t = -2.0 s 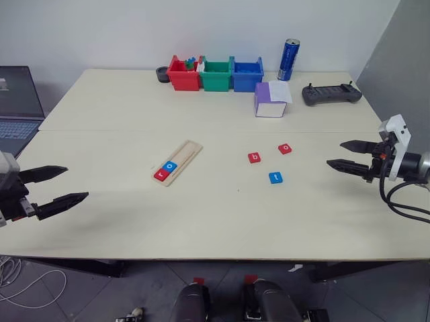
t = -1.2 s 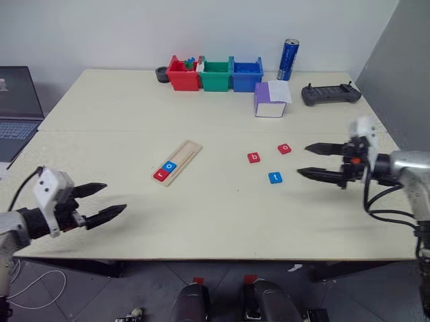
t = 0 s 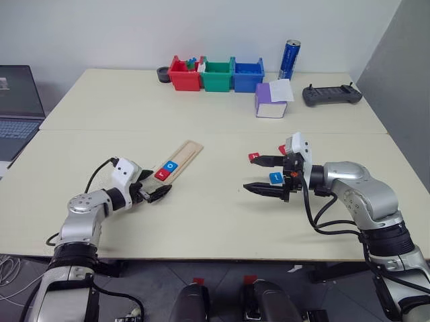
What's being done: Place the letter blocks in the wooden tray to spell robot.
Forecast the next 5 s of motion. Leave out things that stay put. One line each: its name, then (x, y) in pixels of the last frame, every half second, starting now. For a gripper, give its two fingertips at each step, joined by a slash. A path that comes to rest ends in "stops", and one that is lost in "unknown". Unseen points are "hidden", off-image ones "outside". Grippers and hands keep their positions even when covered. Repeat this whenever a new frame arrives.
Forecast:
wooden tray: (177, 163) (182, 162) (185, 165) (215, 194) (231, 209) (229, 209) (225, 211) stops
red letter r block: (161, 174) (166, 172) (169, 172) (194, 194) (208, 206) (206, 206) (203, 207) stops
blue letter o block: (169, 166) (174, 164) (181, 164) (209, 192) (224, 206) (222, 206) (219, 207) stops
red letter b block: (254, 158) (258, 158) (258, 158) (259, 159) (260, 159) (258, 158) (254, 158) (254, 158) (253, 158) (267, 140) (317, 193)
left gripper: (154, 172)/(172, 185) (163, 164)/(180, 178) (167, 166)/(181, 180) (196, 186)/(200, 207) (212, 196)/(212, 222) (200, 193)/(200, 221) (178, 188)/(179, 218) (169, 191)/(171, 223) (171, 184)/(173, 217) (171, 174)/(174, 205) (164, 173)/(164, 206)
right gripper: (250, 161)/(243, 186) (250, 164)/(243, 188) (262, 162)/(253, 187) (284, 173)/(272, 197) (294, 175)/(281, 198) (290, 165)/(274, 182) (280, 154)/(261, 163) (267, 151)/(251, 160) (261, 155)/(242, 159) (273, 137)/(261, 141) (324, 191)/(310, 193)

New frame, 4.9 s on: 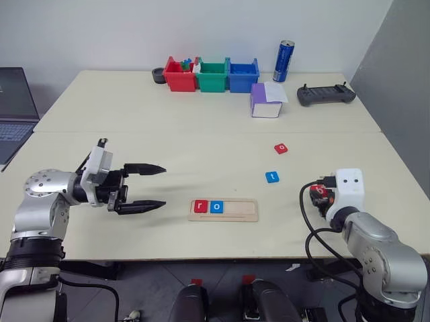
red letter b block: (318, 191) (314, 203) (313, 203) (314, 202) (285, 202) (249, 205) (236, 208) (234, 208) (235, 206) (229, 206) (227, 207)
left gripper: (167, 170)/(167, 203) (153, 186)/(152, 219) (154, 183)/(153, 216) (149, 183)/(148, 216) (146, 182)/(146, 215) (146, 189)/(146, 223) (142, 193)/(142, 227) stops
right gripper: (325, 189)/(312, 192) (324, 196)/(301, 200) (333, 189)/(328, 215) (320, 194)/(317, 210) (285, 194)/(285, 210) (249, 197)/(249, 212) (237, 199)/(236, 215) (236, 199)/(234, 215) (236, 198)/(235, 213) (230, 198)/(229, 213) (228, 199)/(227, 214)

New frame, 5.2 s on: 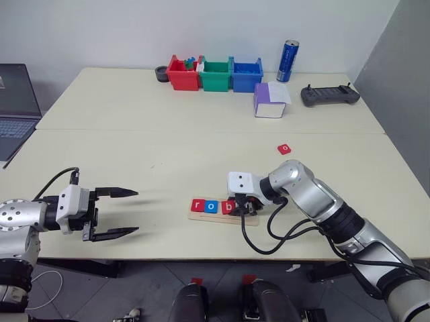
red letter r block: (198, 205) (198, 205) (200, 207) (199, 207) (199, 207) (199, 207) (194, 213) stops
blue letter o block: (211, 207) (211, 207) (212, 211) (212, 211) (212, 211) (212, 211) (208, 213) stops
red letter b block: (228, 207) (226, 207) (226, 213) (226, 213) (226, 213) (226, 213) (222, 212) stops
left gripper: (139, 193)/(139, 227) (139, 193)/(140, 227) (137, 192)/(138, 227) (136, 192)/(137, 225) (135, 191)/(136, 225) (134, 191)/(136, 224) stops
right gripper: (229, 199)/(228, 214) (227, 199)/(226, 214) (228, 193)/(226, 221) (233, 197)/(230, 219) (241, 212)/(236, 227) (249, 227)/(243, 235) (247, 224)/(243, 231) (228, 205)/(224, 209) (219, 199)/(216, 203) (227, 195)/(224, 199) (256, 165)/(250, 173)

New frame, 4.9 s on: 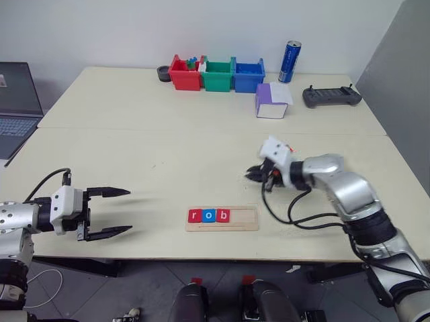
red letter o block: (285, 149) (283, 149) (281, 149) (279, 148) (299, 154) (312, 175) (309, 186) (307, 198) (304, 199) (299, 197) (266, 188)
left gripper: (131, 193)/(132, 226) (132, 185)/(135, 218) (131, 184)/(134, 218) (129, 184)/(131, 219) (128, 182)/(131, 217) (129, 180)/(132, 215) (134, 179)/(137, 213) (139, 177)/(141, 210) (138, 181)/(141, 215) (135, 186)/(138, 221) (134, 182)/(137, 217)
right gripper: (247, 170)/(245, 176) (290, 148)/(274, 164) (290, 146)/(276, 158) (286, 145)/(274, 152) (304, 150)/(294, 158) (318, 169)/(309, 180) (319, 176)/(311, 194) (320, 184)/(312, 207) (310, 189)/(309, 211) (300, 191)/(301, 204) (268, 181)/(268, 196)

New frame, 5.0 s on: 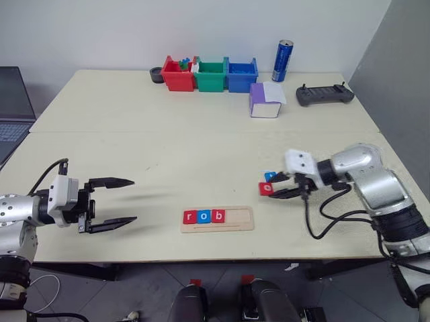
red letter o block: (266, 188) (241, 207) (239, 211) (236, 213) (235, 214) (233, 215) (233, 216) (235, 217) (235, 217) (234, 219) (234, 221)
right gripper: (268, 181)/(268, 196) (243, 199)/(242, 215) (241, 203)/(241, 218) (239, 205)/(238, 220) (237, 206)/(237, 221) (236, 207)/(235, 221) (236, 196)/(235, 215) (239, 178)/(235, 205) (239, 200)/(236, 204) (236, 205)/(233, 209) (236, 207)/(233, 211)

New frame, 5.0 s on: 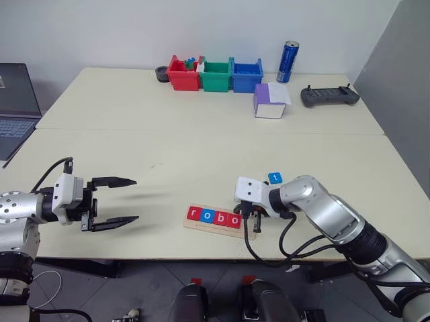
blue letter t block: (275, 178) (275, 178) (275, 178) (273, 178) (300, 172) (316, 199) (318, 200) (318, 200) (318, 203) (292, 204) (259, 215)
left gripper: (137, 182)/(139, 217) (136, 185)/(138, 219) (138, 183)/(140, 218) (135, 184)/(138, 219) (134, 186)/(135, 221) (140, 185)/(141, 220) (140, 182)/(141, 216) (135, 188)/(136, 222) (129, 188)/(131, 224) (130, 189)/(132, 225) (132, 189)/(134, 225)
right gripper: (236, 207)/(233, 211) (285, 165)/(273, 178) (285, 169)/(267, 179) (281, 176)/(265, 180) (307, 169)/(295, 174) (323, 197)/(310, 201) (328, 178)/(319, 201) (321, 184)/(320, 206) (317, 194)/(318, 210) (293, 196)/(291, 211) (262, 207)/(257, 223)

